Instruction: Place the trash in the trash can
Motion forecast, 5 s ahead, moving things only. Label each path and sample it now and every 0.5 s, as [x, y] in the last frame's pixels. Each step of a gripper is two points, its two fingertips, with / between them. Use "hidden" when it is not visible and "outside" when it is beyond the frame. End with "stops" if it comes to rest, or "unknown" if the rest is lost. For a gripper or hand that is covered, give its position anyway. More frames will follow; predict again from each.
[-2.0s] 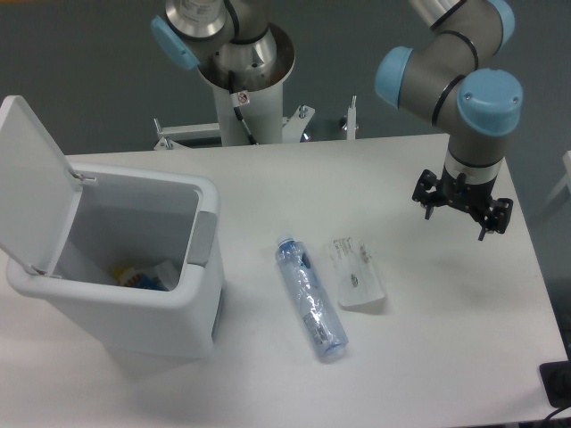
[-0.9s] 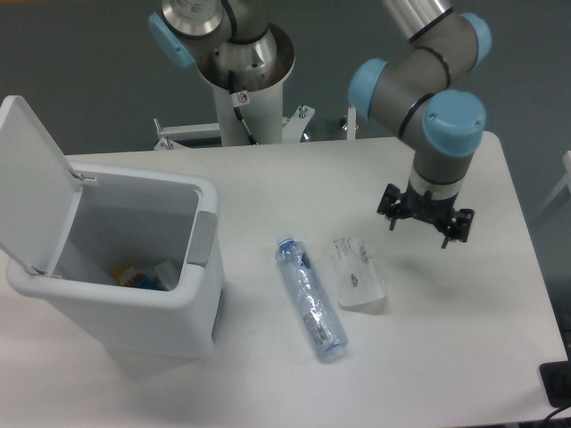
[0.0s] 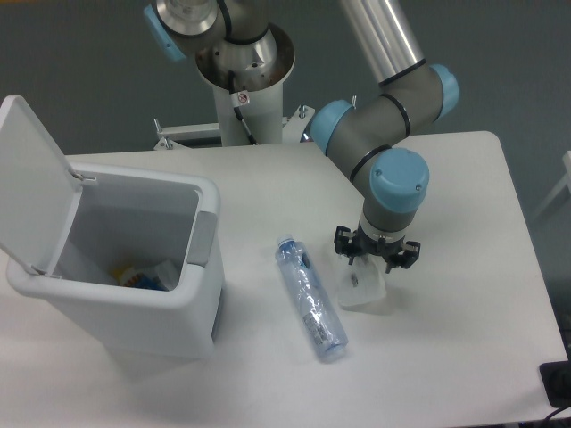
white plastic wrapper: [358, 274] [361, 275] [373, 281] [374, 310] [337, 321] [260, 299] [188, 274] [144, 258] [149, 262] [155, 266] [159, 269]
gripper: [388, 269]/[348, 260] [366, 266]/[366, 266] [374, 269]/[374, 269] [385, 302]/[385, 302] [357, 311]/[357, 311] [280, 288]/[280, 288] [195, 248]/[195, 248] [180, 257]/[127, 226] [187, 258]/[128, 223] [274, 284]/[206, 251] [383, 318]/[315, 302]

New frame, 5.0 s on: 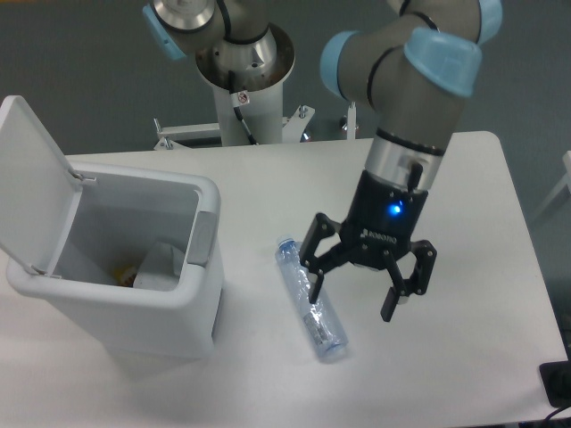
clear plastic bottle: [310, 299] [310, 299] [310, 299] [310, 299] [310, 299] [318, 297] [319, 296] [320, 295] [336, 315] [326, 326] [309, 329]
gripper: [383, 318]/[315, 302] [405, 332]/[350, 329] [383, 322]/[334, 322] [362, 331]/[314, 333] [356, 331]/[308, 335] [351, 332]/[310, 338] [343, 339]/[316, 343] [343, 340]/[318, 344] [365, 364]/[337, 369] [364, 371]/[331, 372] [338, 377]/[299, 370]

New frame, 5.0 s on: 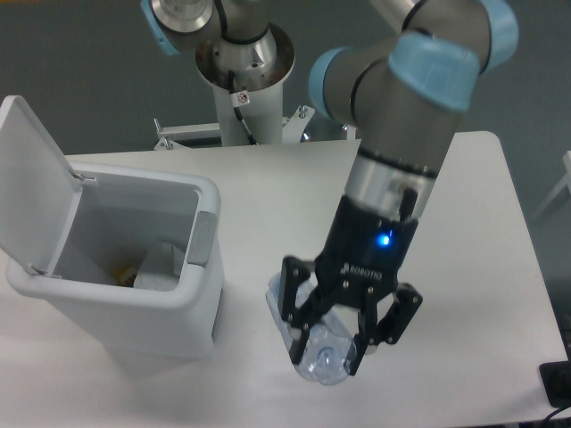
clear plastic bottle: [309, 329] [305, 283] [236, 266] [174, 252] [149, 250] [158, 252] [164, 255] [171, 258] [176, 260] stops
gripper: [338, 377]/[299, 370] [342, 310]/[298, 290] [278, 282]/[232, 259] [187, 279]/[144, 255] [155, 289]/[111, 266] [166, 294]/[95, 258] [188, 295]/[111, 258] [318, 295]/[238, 273] [407, 325]/[336, 309] [453, 324]/[388, 312] [504, 274]/[444, 261]

